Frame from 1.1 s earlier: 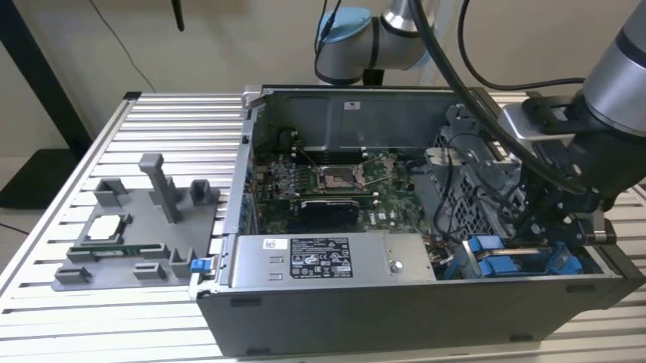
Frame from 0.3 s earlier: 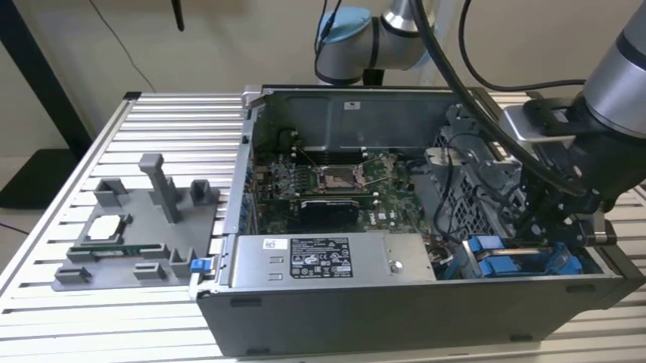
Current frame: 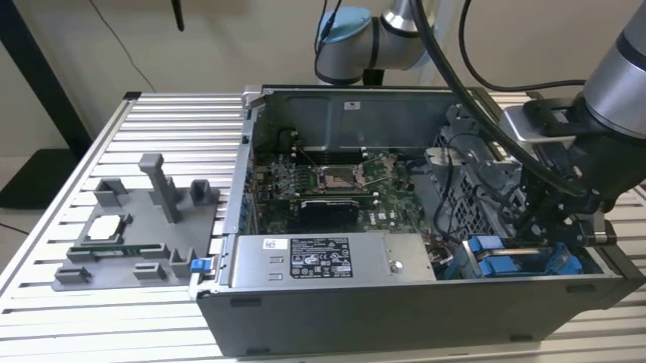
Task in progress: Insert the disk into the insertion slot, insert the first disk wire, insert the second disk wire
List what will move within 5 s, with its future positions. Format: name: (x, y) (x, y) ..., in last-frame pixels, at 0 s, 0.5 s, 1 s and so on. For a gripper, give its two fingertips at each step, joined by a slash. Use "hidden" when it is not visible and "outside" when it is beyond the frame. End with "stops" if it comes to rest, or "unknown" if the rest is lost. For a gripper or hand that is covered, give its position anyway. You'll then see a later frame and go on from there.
gripper: (525, 233)/(525, 233) (524, 233)/(524, 233) (524, 234)/(524, 234) (524, 234)/(524, 234) (523, 234)/(523, 234) (523, 235)/(523, 235) (522, 237)/(522, 237) (515, 199)/(543, 264) (519, 191)/(549, 257) (524, 183)/(555, 250) (529, 174)/(561, 241)

